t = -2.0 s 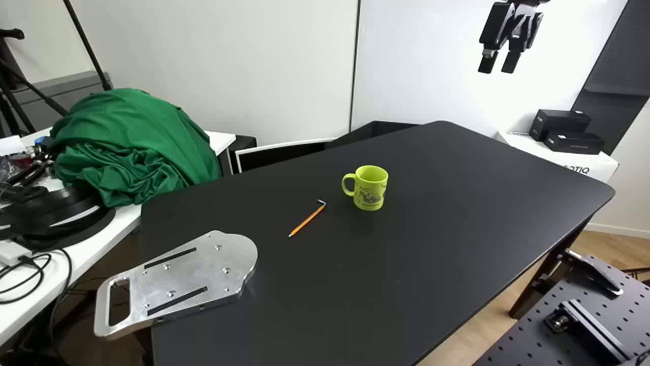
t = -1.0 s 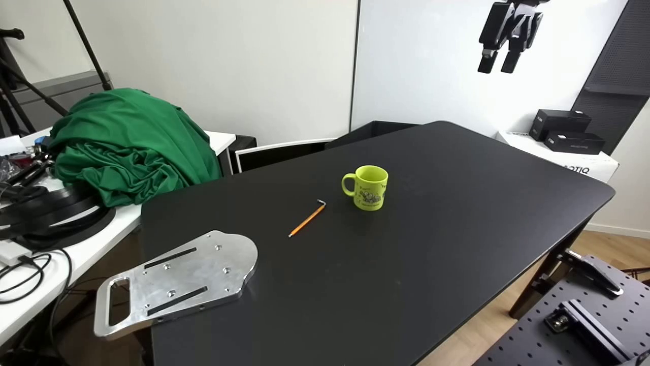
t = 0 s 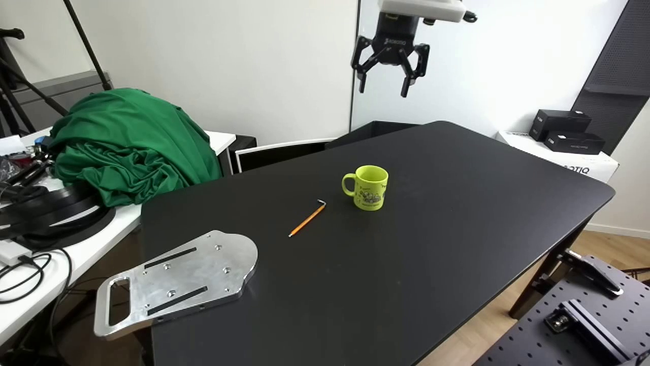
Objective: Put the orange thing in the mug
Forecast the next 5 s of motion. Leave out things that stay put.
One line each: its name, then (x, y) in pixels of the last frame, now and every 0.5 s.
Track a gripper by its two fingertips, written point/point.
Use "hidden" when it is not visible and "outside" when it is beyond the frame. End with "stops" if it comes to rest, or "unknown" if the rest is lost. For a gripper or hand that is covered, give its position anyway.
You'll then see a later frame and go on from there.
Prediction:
orange pencil: (308, 220) (308, 220) (308, 220) (308, 220) (308, 220) (308, 220) (309, 219) (309, 219) (311, 218) (311, 209) (304, 190)
gripper: (403, 95)/(364, 91) (356, 123)/(321, 112) (333, 153)/(304, 139) (328, 169)/(298, 155) (329, 169)/(299, 156) (329, 194)/(298, 183) (337, 212)/(306, 203) (343, 211)/(317, 203) (334, 207)/(323, 203) (333, 201)/(330, 200) (323, 179)/(320, 178)

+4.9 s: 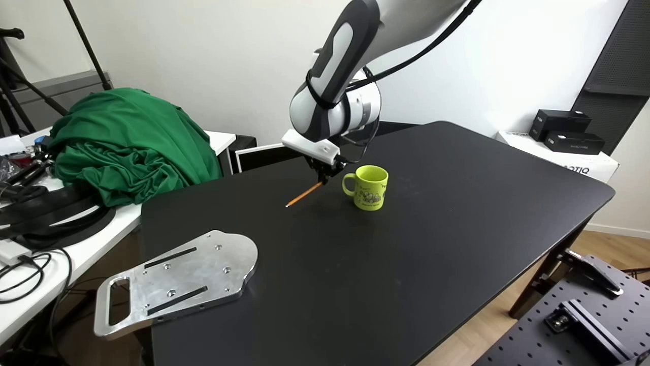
orange pencil: (305, 194) (303, 167) (324, 151) (341, 146) (358, 141) (375, 136) (387, 144) (387, 150) (380, 162) (370, 176) (373, 177)
gripper: (325, 183)/(322, 181) (323, 156)/(320, 155) (345, 144)/(342, 143) (369, 135)/(366, 134) (374, 123)/(370, 122) (386, 112)/(383, 112) (395, 118)/(392, 118) (396, 122)/(392, 123) (384, 127)/(380, 127) (379, 142)/(376, 142) (384, 148)/(369, 147)

